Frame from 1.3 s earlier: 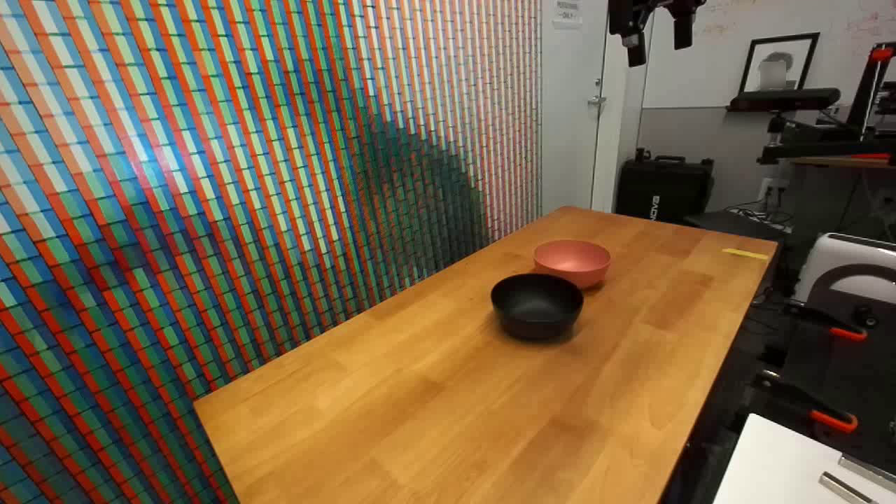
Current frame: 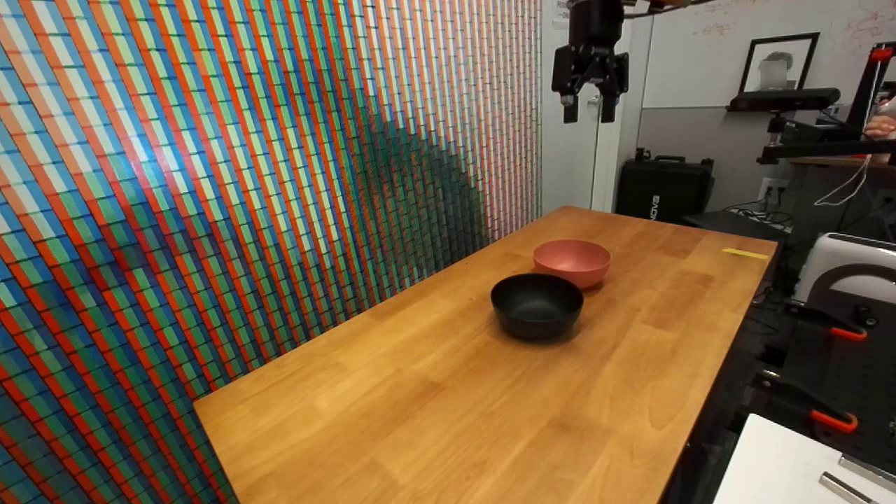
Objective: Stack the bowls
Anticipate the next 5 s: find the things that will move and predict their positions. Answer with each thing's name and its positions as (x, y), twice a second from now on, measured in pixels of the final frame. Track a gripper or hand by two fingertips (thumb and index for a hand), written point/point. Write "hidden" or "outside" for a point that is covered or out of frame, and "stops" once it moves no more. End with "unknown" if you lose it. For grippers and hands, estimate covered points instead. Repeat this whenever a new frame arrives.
black bowl: (536, 305) (536, 305) (536, 305) (536, 305) (536, 305) (527, 302) (520, 293) (527, 275) (541, 254) (557, 235) (580, 236)
pink bowl: (571, 265) (571, 265) (571, 265) (572, 264) (575, 262) (579, 264) (583, 271) stops
human hand: (885, 119)/(867, 130) (880, 150)/(866, 166) (879, 178)/(867, 197) (883, 194)/(872, 211) (884, 197)/(875, 214) (885, 187)/(877, 205) (890, 176)/(882, 190) outside outside outside outside
gripper: (608, 120)/(574, 121) (587, 201)/(557, 205) (565, 246)/(535, 257) (565, 265)/(535, 279) (566, 281)/(545, 292) (557, 288)/(553, 290) (551, 277)/(550, 278) (553, 261)/(551, 262) (558, 238)/(556, 238) (594, 225)/(593, 225) (615, 224)/(613, 225)

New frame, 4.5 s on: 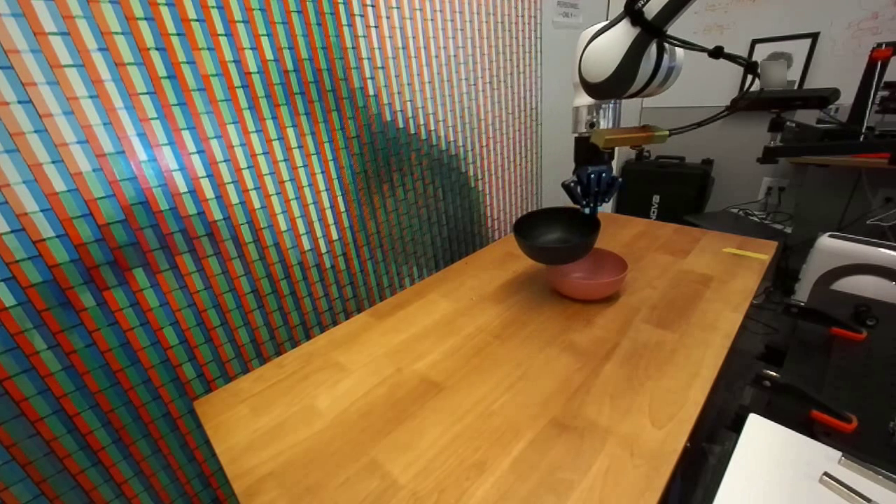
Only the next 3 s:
black bowl: (556, 235) (579, 234) (589, 260) stops
gripper: (592, 225)/(590, 225) (615, 224)/(613, 224) (623, 227)/(608, 228) (627, 216)/(594, 218) (608, 184)/(575, 184) (595, 159)/(567, 164) (595, 147)/(569, 155)

